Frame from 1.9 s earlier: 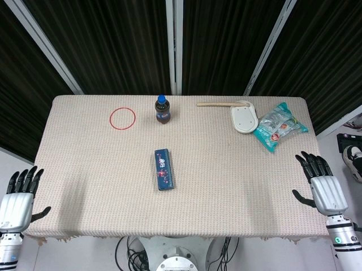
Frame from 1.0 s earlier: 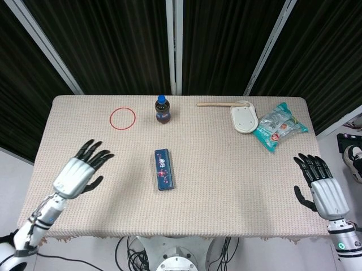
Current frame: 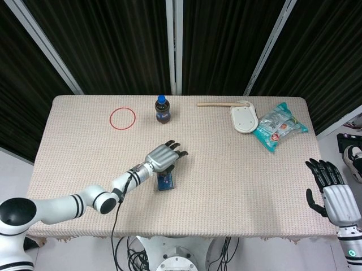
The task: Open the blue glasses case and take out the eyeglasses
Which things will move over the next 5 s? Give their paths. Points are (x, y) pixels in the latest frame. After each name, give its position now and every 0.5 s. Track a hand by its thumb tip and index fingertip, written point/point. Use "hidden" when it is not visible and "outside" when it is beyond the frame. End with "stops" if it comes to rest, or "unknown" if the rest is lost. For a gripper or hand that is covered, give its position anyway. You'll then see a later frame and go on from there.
blue glasses case: (164, 169) (157, 173) (154, 175) (154, 175) (153, 167) (153, 163) (153, 163) (154, 163) (157, 163) (160, 158) (161, 155)
left robot hand: (174, 166)/(188, 154) (152, 168)/(166, 151) (144, 178)/(159, 151) (154, 186)/(173, 163) (153, 174)/(169, 151) (150, 169)/(164, 149) (148, 168)/(160, 152) (150, 168)/(160, 155) (153, 165)/(163, 153) (157, 159)/(170, 142) (163, 164)/(174, 153)

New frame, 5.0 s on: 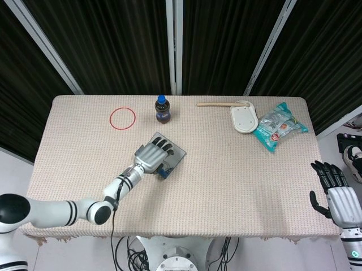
blue glasses case: (161, 155) (161, 155) (160, 158) (143, 162) (135, 163) (135, 163) (135, 169) (135, 169) (135, 170) (133, 169) (139, 162)
thin-framed eyeglasses: (156, 160) (156, 160) (153, 162) (135, 158) (130, 156) (130, 156) (135, 161) (135, 161) (134, 161) (133, 161) (138, 153)
left robot hand: (163, 164)/(174, 153) (158, 172)/(167, 164) (152, 177)/(159, 168) (126, 166)/(129, 147) (120, 156)/(128, 139) (134, 151)/(140, 137) (141, 162)/(152, 144) (139, 161)/(145, 149) (138, 159)/(143, 150) (138, 158)/(142, 150) (142, 151)/(146, 142)

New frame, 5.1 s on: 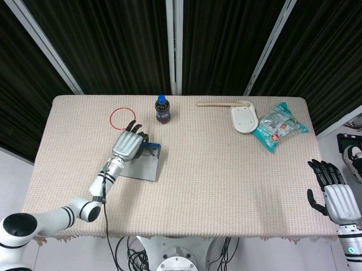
blue glasses case: (140, 160) (143, 156) (145, 154) stops
thin-framed eyeglasses: (139, 151) (142, 149) (141, 158) (137, 169) (137, 168) (137, 168) (137, 168) (137, 169) (134, 170) (128, 177) (129, 190)
left robot hand: (143, 150)/(148, 141) (146, 146)/(150, 138) (148, 147)/(154, 135) (148, 151)/(155, 137) (147, 159)/(152, 149) (136, 169)/(140, 161) (137, 171)/(140, 163) (137, 171)/(138, 165) (134, 171)/(135, 166) (127, 178)/(129, 171) (117, 191)/(120, 170)

